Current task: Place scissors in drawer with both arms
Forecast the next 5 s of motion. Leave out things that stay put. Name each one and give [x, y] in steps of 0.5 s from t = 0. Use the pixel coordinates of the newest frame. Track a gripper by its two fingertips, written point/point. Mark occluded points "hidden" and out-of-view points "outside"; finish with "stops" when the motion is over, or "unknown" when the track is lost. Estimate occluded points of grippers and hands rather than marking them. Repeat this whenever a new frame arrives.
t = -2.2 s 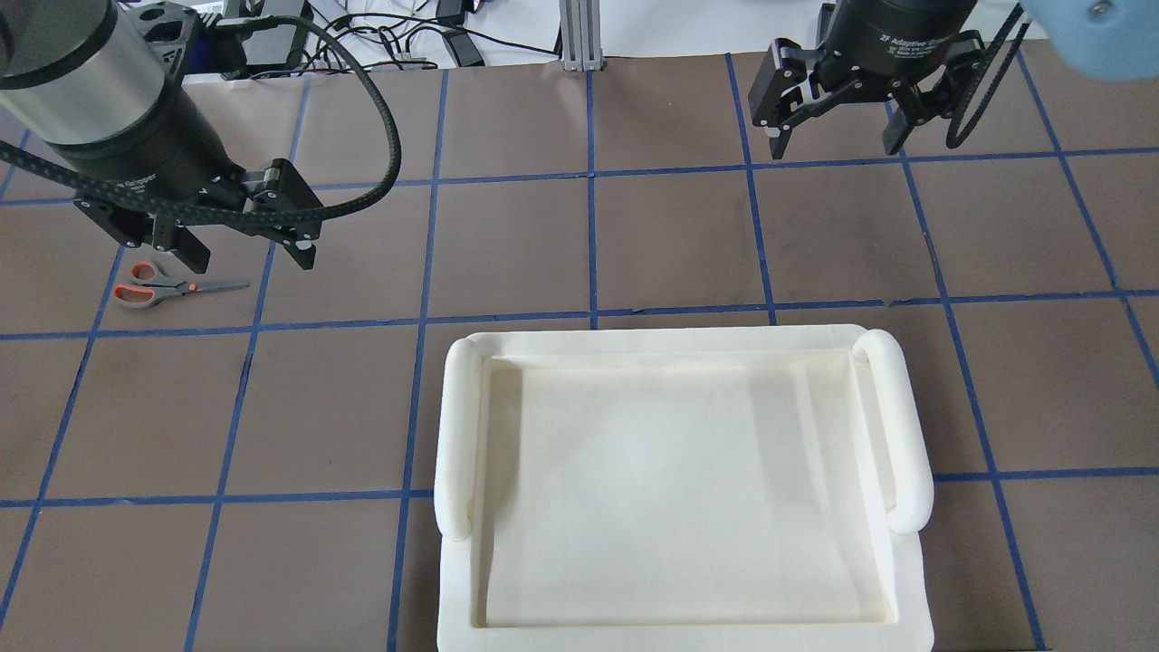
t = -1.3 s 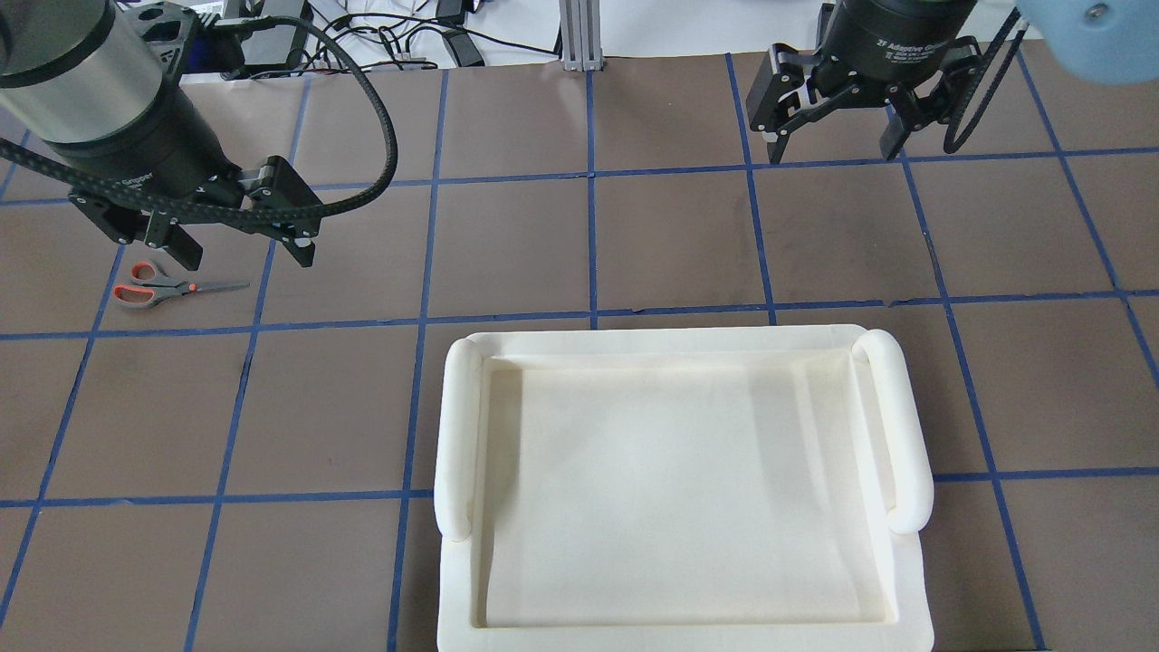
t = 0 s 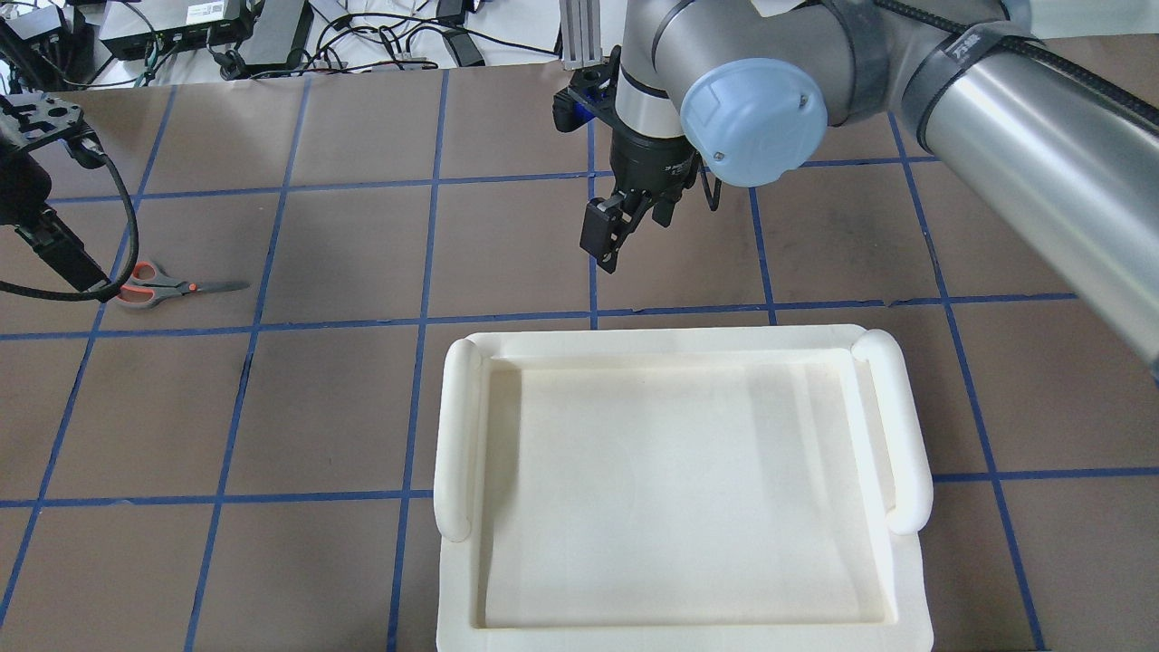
robot's left gripper: [79, 259]/[115, 300] [90, 260]/[99, 311] [121, 268]/[110, 321] [152, 264]/[137, 315] [167, 258]/[151, 307] [187, 258]/[173, 306] [187, 263]/[172, 311] [189, 273]/[175, 312] [187, 284]/[180, 305] [181, 280]/[174, 299] [174, 276]/[167, 294]
robot's right gripper: [609, 266]/[663, 225] [643, 303]/[669, 252] [661, 333]/[664, 279] [663, 337]/[655, 282] [645, 343]/[637, 286] [647, 348]/[641, 290] [656, 367]/[649, 309] [656, 373]/[649, 315] [653, 370]/[647, 312] [656, 359]/[649, 300] [657, 337]/[650, 277]

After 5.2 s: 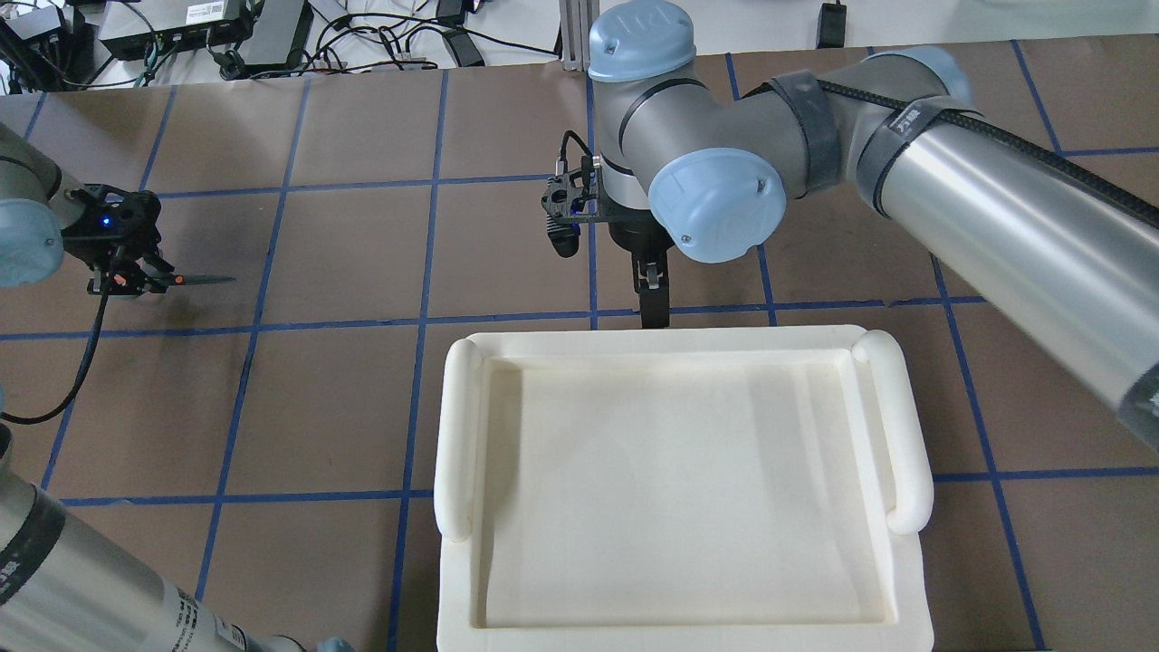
orange-handled scissors: [154, 281] [154, 281] [154, 281] [155, 280] [168, 260] [194, 231] [238, 216] [293, 217] [324, 218] stops
wooden drawer with white handle: hidden hidden hidden hidden hidden hidden [645, 382] [642, 365] stops
robot's left gripper: [173, 276]/[167, 293] [173, 276]/[167, 293] [173, 276]/[166, 294] [174, 276]/[167, 294] [176, 259]/[169, 277] [206, 225]/[197, 245] [263, 206]/[255, 228] [322, 209]/[316, 232] [344, 212]/[339, 236] stops
robot's right gripper: [655, 330]/[649, 270] [668, 338]/[664, 285] [674, 349]/[670, 298] [673, 358]/[668, 307] [665, 351]/[660, 299] [657, 331]/[651, 272] [648, 308]/[641, 249] [644, 281]/[638, 220] [640, 260]/[635, 199] [644, 275]/[638, 216] [646, 286]/[640, 228]

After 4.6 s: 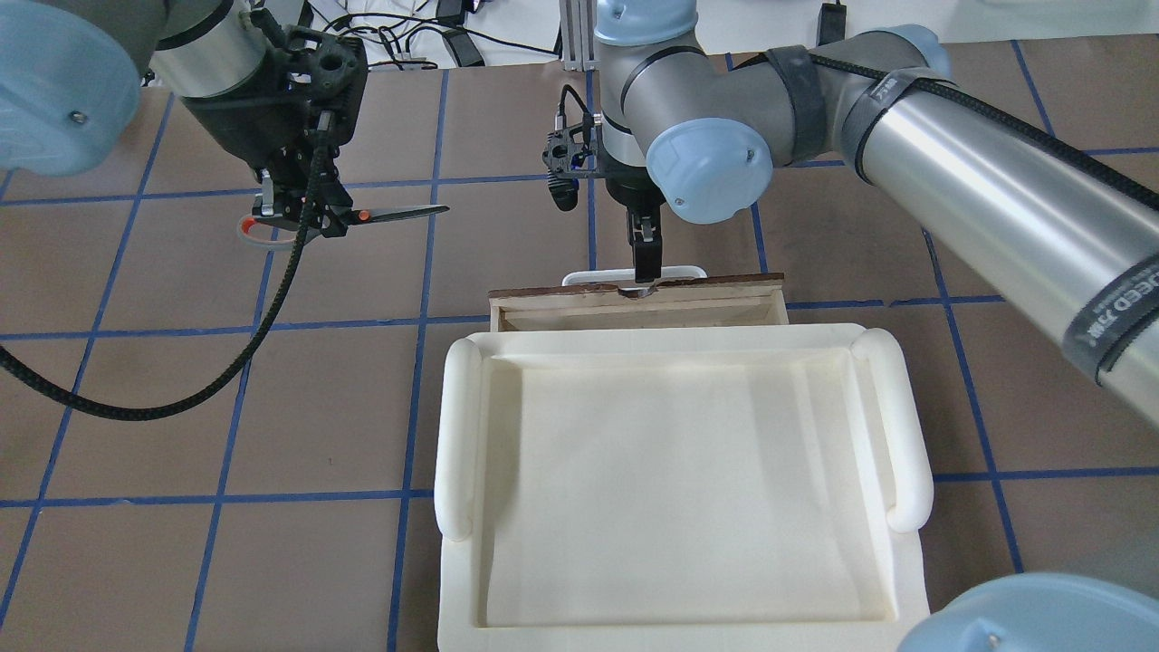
orange-handled scissors: [328, 219] [329, 219] [330, 219] [331, 219] [333, 219] [333, 219] [335, 219] [337, 219] [386, 215] [490, 235] [580, 268]
wooden drawer with white handle: [641, 357] [641, 357] [639, 350] [638, 331] [636, 325] [636, 321] [632, 305] stops
robot's left gripper: [347, 213]/[341, 237] [348, 214]/[343, 238] [349, 215]/[344, 239] [351, 215]/[345, 239] [352, 215]/[347, 239] [353, 215]/[347, 239] [354, 216]/[348, 239] [354, 216]/[349, 240] [380, 212]/[377, 236] [498, 223]/[501, 246] [596, 257]/[602, 279]
robot's right gripper: [645, 279]/[639, 220] [646, 287]/[640, 229] [643, 278]/[637, 220] [639, 251]/[634, 189] [636, 241]/[631, 179] [633, 235]/[628, 173] [629, 218]/[625, 155] [635, 209]/[632, 144] [735, 182]/[747, 112] [801, 161]/[859, 104] [798, 165]/[886, 143]

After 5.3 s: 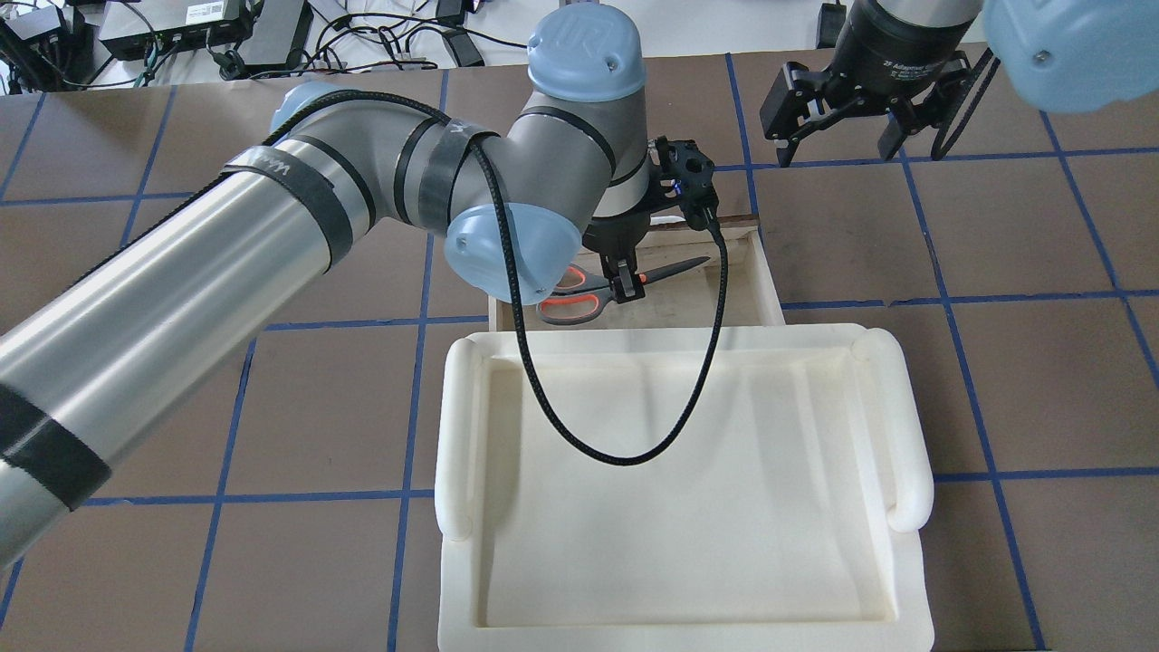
orange-handled scissors: [610, 288] [622, 308] [626, 319] stops
robot's left gripper: [617, 278]/[623, 299] [630, 306]/[636, 327] [630, 317]/[636, 337] [628, 301]/[642, 352] [614, 256]/[635, 323] [492, 168]/[525, 237] [313, 143]/[371, 204] [201, 180]/[296, 198] [202, 237]/[304, 231] [214, 238]/[315, 226] [214, 231]/[315, 219]
robot's right gripper: [787, 160]/[880, 152] [791, 152]/[893, 156] [797, 183]/[902, 187] [845, 185]/[952, 184] [863, 184]/[970, 184] [862, 187]/[970, 188] [830, 191]/[937, 193] [815, 177]/[920, 177] [806, 171]/[909, 170] stops

